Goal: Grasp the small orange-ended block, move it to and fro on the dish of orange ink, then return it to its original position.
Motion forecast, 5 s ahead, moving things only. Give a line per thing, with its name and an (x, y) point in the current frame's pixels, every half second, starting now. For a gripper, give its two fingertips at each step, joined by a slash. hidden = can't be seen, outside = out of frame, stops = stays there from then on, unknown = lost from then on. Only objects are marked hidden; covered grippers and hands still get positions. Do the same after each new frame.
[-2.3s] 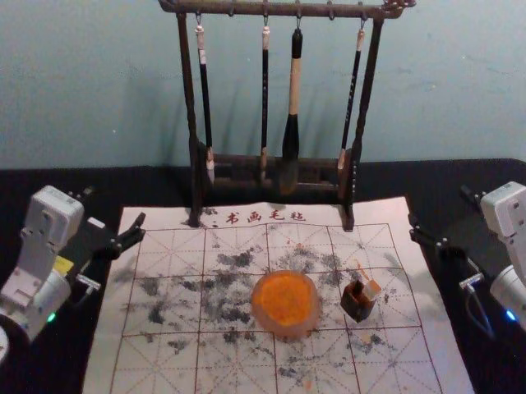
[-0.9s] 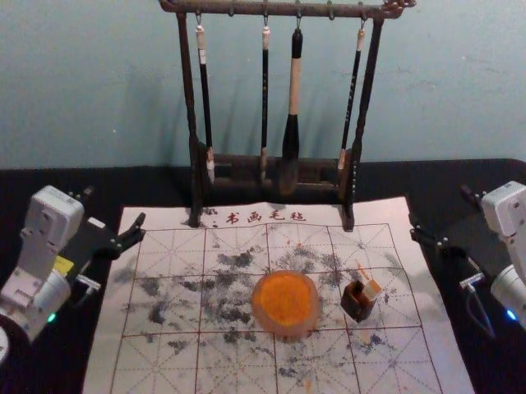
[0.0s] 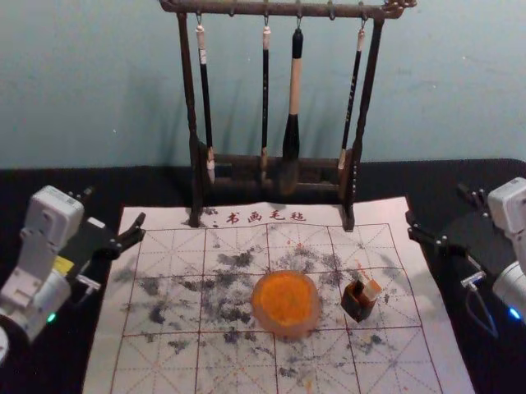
robot's right gripper: (411, 212)/(458, 186) (392, 233)/(436, 201) (366, 286)/(402, 250) (360, 297)/(395, 264) (357, 297)/(391, 266) (355, 298)/(389, 267) (355, 299)/(389, 267) (357, 296)/(387, 268) (364, 289)/(379, 275) (372, 285)/(376, 281) (372, 285)/(376, 281)

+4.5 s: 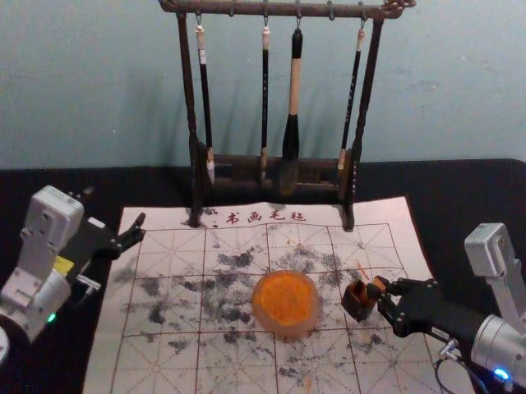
small orange-ended block: (370, 294) (370, 294) (369, 291) (367, 288) (373, 259) (339, 260) (317, 277) (295, 294) (285, 296) (285, 289) (290, 287)
robot's right gripper: (372, 285)/(376, 281) (372, 285)/(376, 281) (369, 285)/(373, 282) (369, 279)/(373, 276) (376, 251)/(380, 247) (341, 250)/(345, 246) (312, 271)/(315, 266) (290, 293)/(292, 287) (279, 291)/(281, 286) (279, 282)/(282, 277) (286, 275)/(288, 270)

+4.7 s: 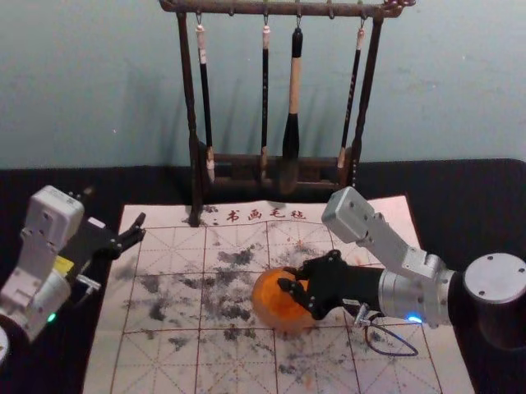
small orange-ended block: (286, 286) (292, 287) (298, 289) (297, 296) (286, 305) (283, 295) (289, 281) (299, 284) (296, 298) (285, 302) (279, 294)
robot's right gripper: (282, 279)/(284, 274) (290, 274)/(292, 269) (298, 277)/(301, 272) (293, 291)/(296, 286) (282, 301)/(285, 296) (278, 290)/(280, 285) (285, 272)/(287, 267) (299, 276)/(301, 271) (294, 294)/(297, 289) (278, 299)/(280, 294) (272, 287)/(274, 281)

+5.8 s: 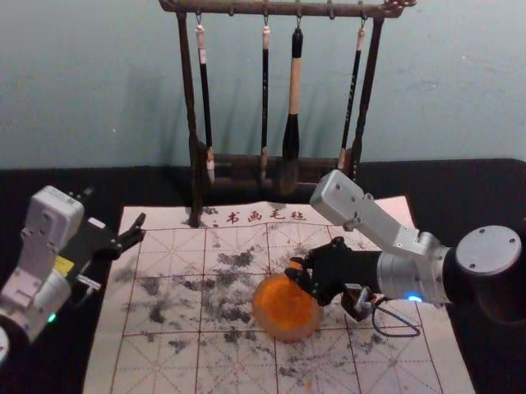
small orange-ended block: (293, 276) (298, 289) (286, 307) (279, 296) (286, 289) (293, 281) (296, 285) (290, 295) (295, 293) (310, 281) (325, 269)
robot's right gripper: (289, 268)/(292, 263) (295, 281)/(297, 276) (281, 300)/(283, 295) (272, 290)/(274, 285) (283, 271)/(285, 267) (291, 269)/(294, 264) (294, 278)/(296, 273) (286, 289)/(288, 283) (274, 292)/(276, 287) (278, 273)/(281, 269) (312, 256)/(315, 251)

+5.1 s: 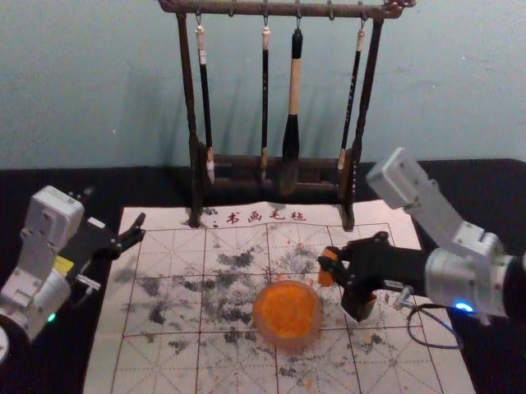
small orange-ended block: (328, 267) (339, 274) (350, 282) (362, 290) (360, 294) (360, 294) (360, 294) (367, 294) stops
robot's right gripper: (323, 257)/(326, 252) (360, 265)/(363, 260) (364, 271)/(368, 267) (360, 281)/(363, 277) (356, 285)/(360, 281) (356, 284)/(360, 280) (357, 284)/(360, 280) (347, 292)/(364, 271) (341, 301)/(371, 263) (341, 284)/(375, 246) (387, 219)/(436, 194)

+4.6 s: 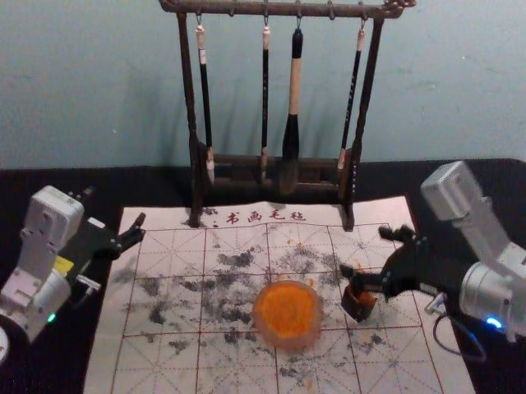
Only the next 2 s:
robot's right gripper: (345, 263)/(382, 227) (398, 226)/(448, 203) (416, 250)/(466, 233) stops

